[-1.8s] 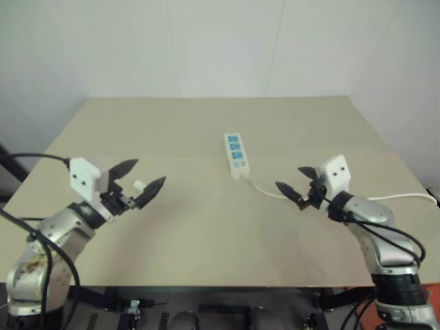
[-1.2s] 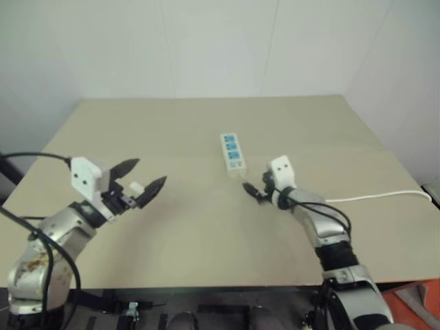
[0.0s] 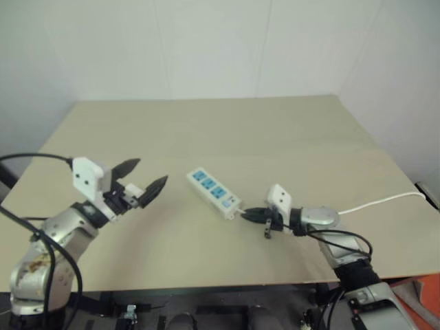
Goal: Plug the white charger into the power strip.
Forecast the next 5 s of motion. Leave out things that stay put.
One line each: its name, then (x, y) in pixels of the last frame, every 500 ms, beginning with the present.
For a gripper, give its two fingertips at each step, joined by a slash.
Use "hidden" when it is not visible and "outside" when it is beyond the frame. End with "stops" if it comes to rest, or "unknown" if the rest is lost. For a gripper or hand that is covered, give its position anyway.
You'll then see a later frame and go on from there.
white power strip with blue sockets: (214, 193) (214, 192) (214, 192) (211, 191) (208, 191) (205, 192) (196, 193) (190, 196) (193, 205) (190, 222) (189, 225)
white charger: (135, 192) (138, 192) (138, 192) (135, 192) (132, 192) (128, 194) (120, 196) (117, 196) (120, 195) stops
left gripper: (141, 159)/(168, 175) (155, 170)/(175, 194) (159, 187)/(170, 218) (159, 194)/(167, 226) (159, 197)/(166, 228) (159, 196)/(166, 228) (159, 196)/(166, 228) (159, 196)/(166, 228) (155, 194)/(161, 227) (135, 187)/(136, 220) (133, 167)/(121, 197)
right gripper: (243, 210)/(241, 215) (255, 198)/(249, 216) (243, 192)/(227, 208) (234, 191)/(216, 206) (230, 193)/(211, 207) (226, 193)/(207, 208) (217, 191)/(199, 206) (211, 193)/(196, 210) (215, 198)/(203, 219) (214, 209)/(206, 234) (212, 211)/(206, 236)

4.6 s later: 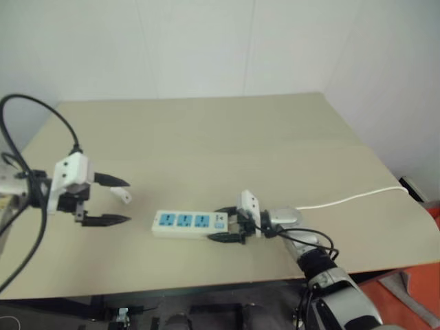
white charger: (120, 195) (120, 195) (120, 195) hidden hidden hidden (155, 179) (176, 180) (194, 198) (199, 208) (199, 214)
left gripper: (131, 185)/(131, 219) (134, 163)/(119, 192) (130, 185)/(112, 209) (128, 187)/(111, 210) (130, 187)/(114, 209) (126, 195)/(120, 206) (159, 181)/(154, 192) (185, 172)/(184, 185) (200, 187)/(202, 201) (204, 197)/(207, 211) (205, 203)/(208, 217)

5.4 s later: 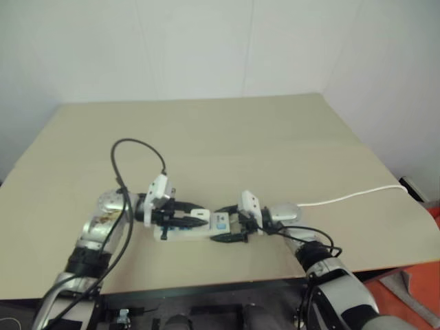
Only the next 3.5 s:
left gripper: (206, 209)/(209, 222) (207, 209)/(210, 223) (207, 210)/(211, 223) (207, 210)/(211, 223) (207, 211)/(210, 223) (203, 210)/(208, 234) (192, 160)/(194, 188) (168, 174)/(170, 202)
right gripper: (214, 212)/(210, 238) (214, 212)/(210, 238) (213, 212)/(209, 238) (214, 211)/(209, 237) (214, 211)/(210, 237) (214, 211)/(210, 237) (214, 211)/(210, 238) (233, 202)/(231, 229)

